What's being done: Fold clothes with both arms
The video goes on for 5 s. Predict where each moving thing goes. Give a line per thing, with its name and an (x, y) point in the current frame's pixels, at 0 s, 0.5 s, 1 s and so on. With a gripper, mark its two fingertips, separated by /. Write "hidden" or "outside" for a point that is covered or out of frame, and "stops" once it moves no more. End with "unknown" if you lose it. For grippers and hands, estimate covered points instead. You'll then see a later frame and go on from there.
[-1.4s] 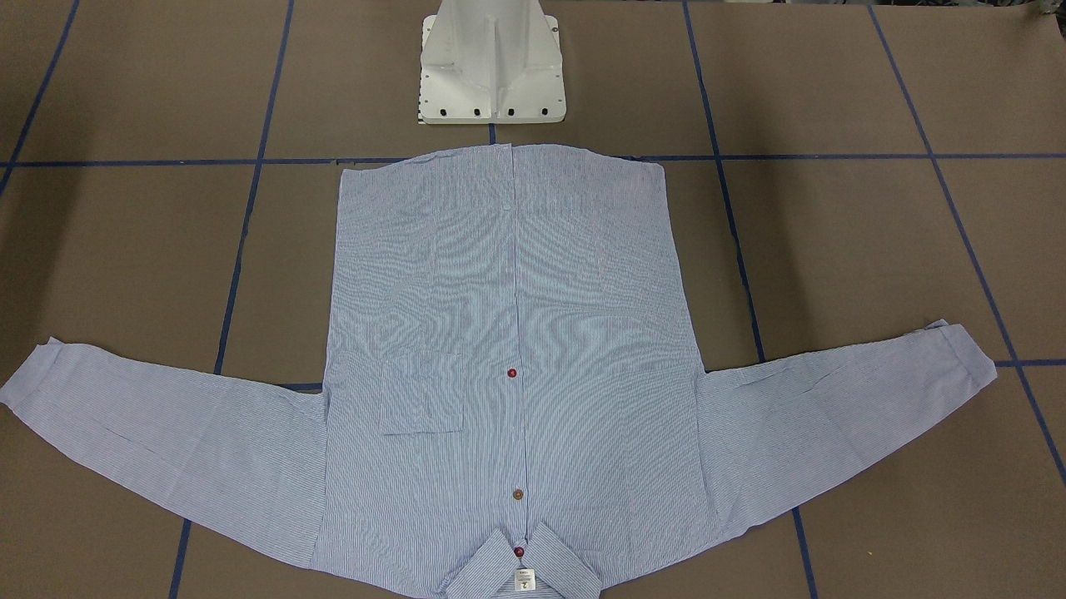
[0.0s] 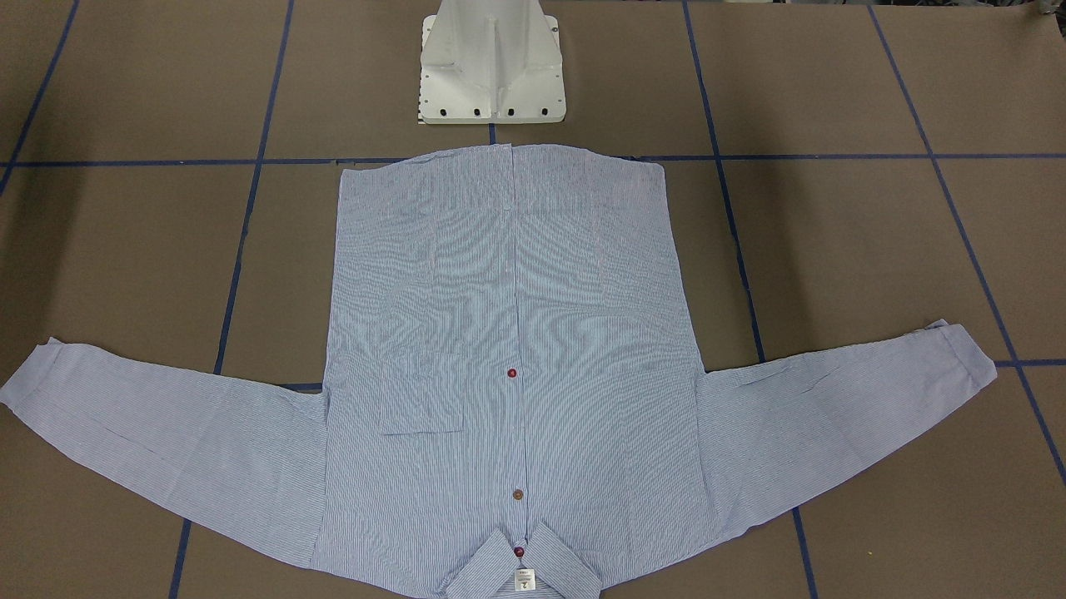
robot's right gripper: outside outside outside outside (33, 363)/outside (58, 354)/(11, 353) (61, 351)/(21, 350) (64, 352)/(27, 351) (56, 353)/(41, 353) (58, 351)/(57, 351) (113, 379)/(112, 379)

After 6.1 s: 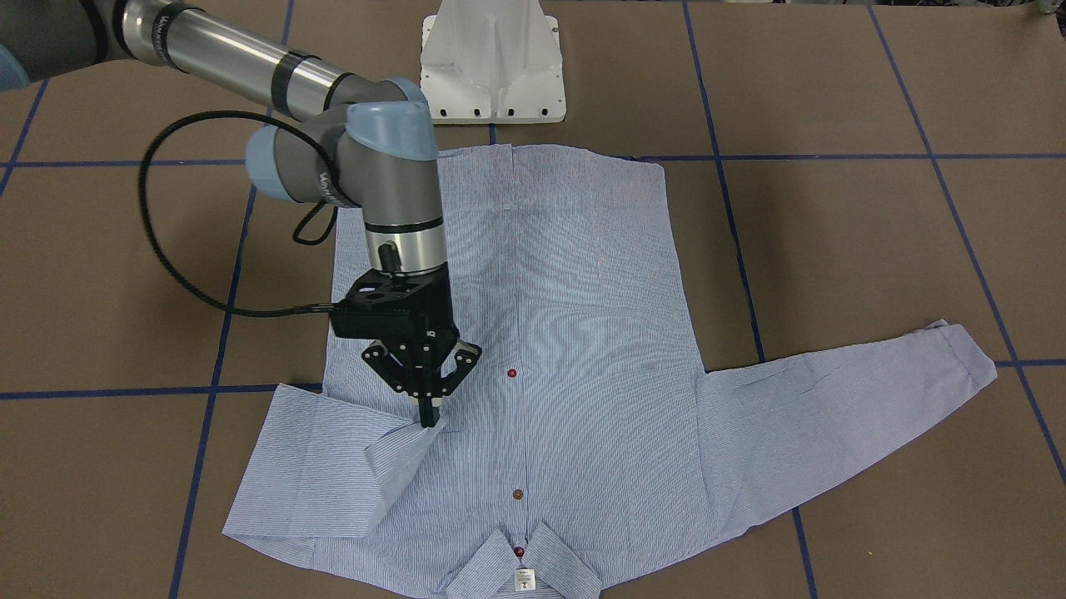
robot's left gripper: outside outside outside outside outside outside outside outside/(1019, 308) (1027, 331)/(973, 318) (987, 328)/(939, 316) (965, 328)/(923, 318)
robot's right gripper: (428, 425)/(427, 425) (537, 401)/(537, 401) (598, 396)/(597, 396) (634, 372)/(632, 372) (680, 349)/(632, 347) (613, 384)/(539, 374) (422, 400)/(342, 396) (192, 353)/(105, 359) (89, 308)/(1, 315) (78, 303)/outside (79, 305)/outside

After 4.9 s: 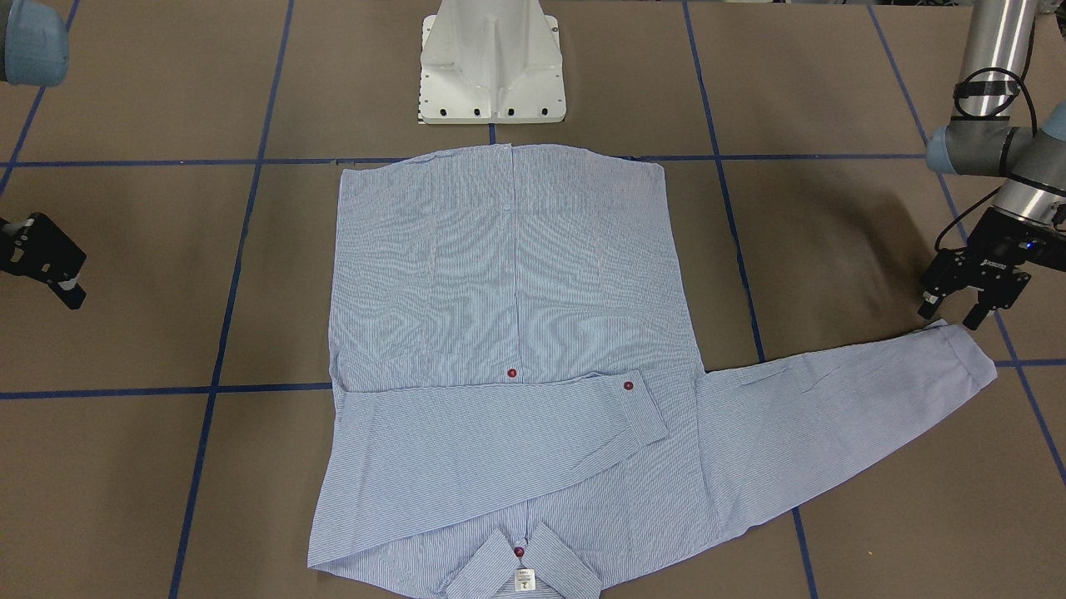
light blue striped shirt: (566, 383) (566, 383) (566, 383) (566, 383) (566, 383) (566, 383) (558, 382) (539, 379) (524, 378) stops
robot's left gripper: (968, 328)/(924, 317) (963, 330)/(924, 321) (960, 334)/(929, 327) (944, 333)/(944, 332) (940, 329)/(940, 329) (941, 327)/(940, 327) (872, 350)/(872, 350) (676, 348)/(675, 348) (552, 343)/(551, 343) (500, 339)/(499, 339) (466, 342)/(465, 341)

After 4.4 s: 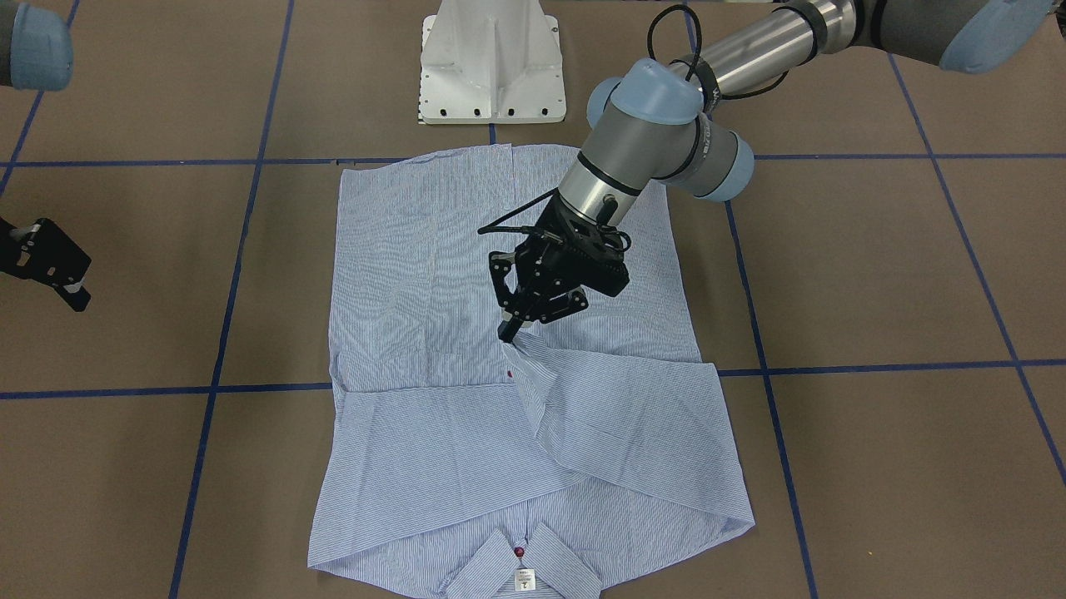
robot's left gripper: (505, 338)/(504, 338) (471, 342)/(470, 342) (445, 336)/(443, 336) (420, 322)/(399, 314) (475, 320)/(415, 294) (576, 268)/(515, 238) (661, 227)/(602, 200) (760, 201)/(701, 185) (736, 182)/(684, 176) (702, 180)/(658, 178) (675, 187)/(650, 186)
robot's right gripper: (83, 306)/outside (83, 308)/outside (83, 308)/outside (83, 310)/outside (109, 304)/(27, 307) (216, 265)/(145, 265) (303, 187)/(241, 188) (335, 143)/(278, 144) stops

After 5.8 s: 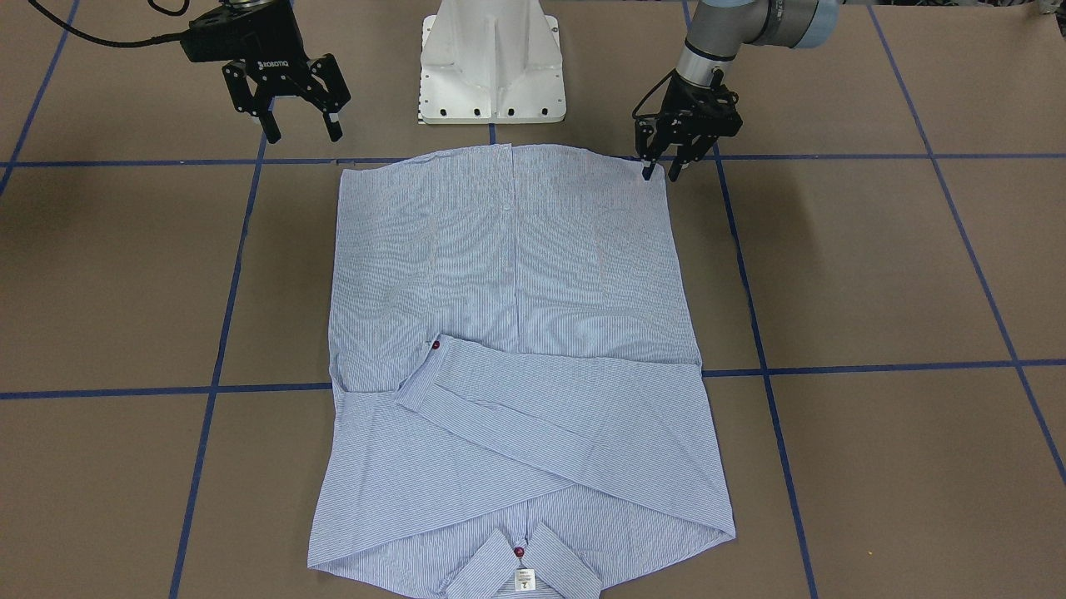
robot's left gripper: (670, 180)/(646, 179) (668, 178)/(644, 177) (665, 178)/(647, 177) (657, 178)/(657, 178) (651, 175)/(651, 175) stops
robot's right gripper: (336, 142)/(279, 144) (336, 143)/(279, 144) (336, 143)/(279, 145) (335, 144)/(278, 145) (331, 149)/(276, 149) (342, 161)/(295, 160) (346, 168)/(309, 166) (355, 170)/(327, 169) (360, 176)/(339, 175) (356, 177)/(342, 176) (351, 178)/(344, 177)

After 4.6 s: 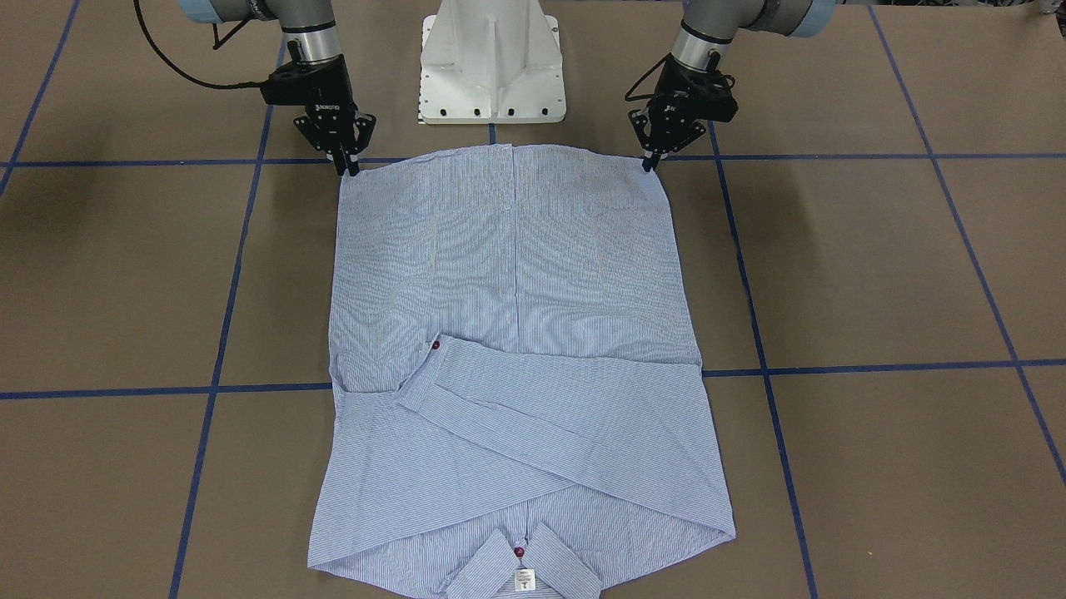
light blue striped shirt: (518, 376) (518, 376) (517, 374) (516, 368) (513, 352) (499, 258) (496, 258) (498, 292) (499, 322) (502, 342) (505, 348)
robot's left gripper: (647, 171)/(647, 171) (646, 169)/(646, 169) (645, 169)/(645, 169) (643, 166)/(642, 166) (627, 123)/(627, 122) (644, 27)/(644, 27) (653, 90)/(652, 90) (676, 161)/(676, 161) (654, 273)/(653, 273) (694, 313)/(693, 313) (709, 349)/(708, 349)
robot's right gripper: (355, 177)/(343, 176) (351, 178)/(344, 177) (351, 178)/(344, 177) (350, 179)/(350, 179) (340, 122)/(339, 122) (306, 26)/(306, 26) (307, 70)/(306, 70) (294, 135)/(293, 135) (290, 222)/(289, 222) (281, 262)/(280, 262) (313, 340)/(312, 340)

